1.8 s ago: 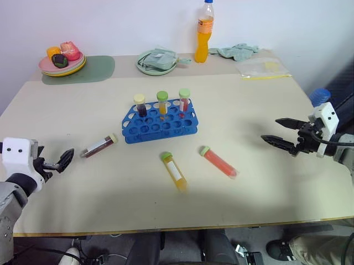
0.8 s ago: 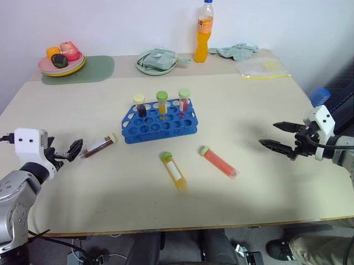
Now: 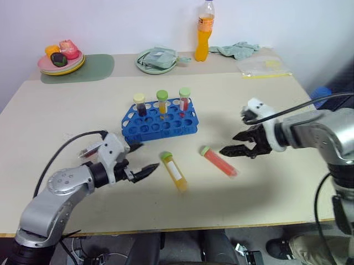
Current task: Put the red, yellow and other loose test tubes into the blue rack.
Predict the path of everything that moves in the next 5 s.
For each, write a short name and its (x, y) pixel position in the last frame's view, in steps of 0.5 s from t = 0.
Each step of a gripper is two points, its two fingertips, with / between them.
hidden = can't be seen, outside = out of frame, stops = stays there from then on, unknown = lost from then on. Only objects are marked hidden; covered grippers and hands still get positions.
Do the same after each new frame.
red test tube with light green cap: (220, 162) (220, 162) (219, 159) (204, 120) (192, 101) (188, 107) (186, 114) (186, 117) stops
left gripper: (159, 163)/(144, 144) (162, 175)/(149, 154) (163, 178)/(150, 157) (154, 162)/(137, 145) (151, 147)/(132, 135) (156, 145)/(136, 133) (157, 145)/(138, 133) (146, 137)/(125, 124) (138, 141)/(118, 127) (136, 155)/(118, 139) (136, 166)/(119, 149)
right gripper: (219, 152)/(232, 138) (207, 158)/(218, 147) (206, 156)/(215, 148) (198, 114)/(207, 110) (188, 94)/(199, 92) (184, 100)/(194, 98) (179, 103)/(193, 98) (188, 116)/(204, 105) (188, 139)/(201, 124) (173, 157)/(183, 147) (159, 167)/(171, 159)

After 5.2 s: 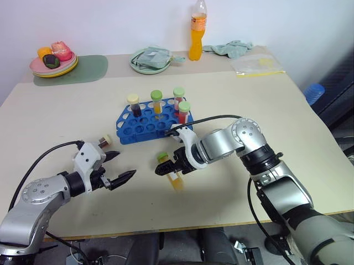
yellow test tube with green cap: (170, 172) (169, 172) (164, 149) (157, 120) (154, 110) (156, 112) (158, 113) (160, 120) stops
dark brown test tube with cream cap: (92, 148) (92, 148) (92, 148) (92, 148) (92, 148) (92, 148) (92, 148) (92, 148) (92, 148) (91, 147) (74, 112)
left gripper: (137, 170)/(120, 152) (138, 170)/(121, 152) (139, 162)/(121, 147) (140, 152)/(119, 141) (143, 147)/(121, 138) (145, 144)/(123, 134) (147, 141)/(125, 131) (127, 140)/(105, 128) (101, 145)/(83, 133) (100, 149)/(90, 139) (82, 112)/(72, 105)
right gripper: (155, 172)/(168, 162) (161, 168)/(166, 158) (157, 146)/(163, 138) (151, 118)/(160, 112) (149, 109)/(158, 103) (151, 110)/(160, 106) (152, 111)/(161, 107) (148, 101)/(166, 87) (159, 126)/(172, 106) (160, 140)/(171, 119) (163, 147)/(173, 125)

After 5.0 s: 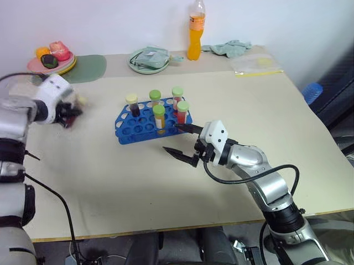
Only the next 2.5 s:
dark brown test tube with cream cap: (74, 112) (135, 108) (140, 112) (143, 115) (142, 119) (141, 122)
left gripper: (82, 112)/(72, 105) (142, 105)/(127, 103) (146, 108)/(132, 106) (149, 111)/(135, 110) (151, 118)/(130, 114) (146, 121)/(117, 117)
right gripper: (163, 147)/(173, 125) (169, 149)/(179, 129) (170, 149)/(181, 130) (171, 149)/(182, 130) (173, 147)/(184, 128) (183, 144)/(195, 125)

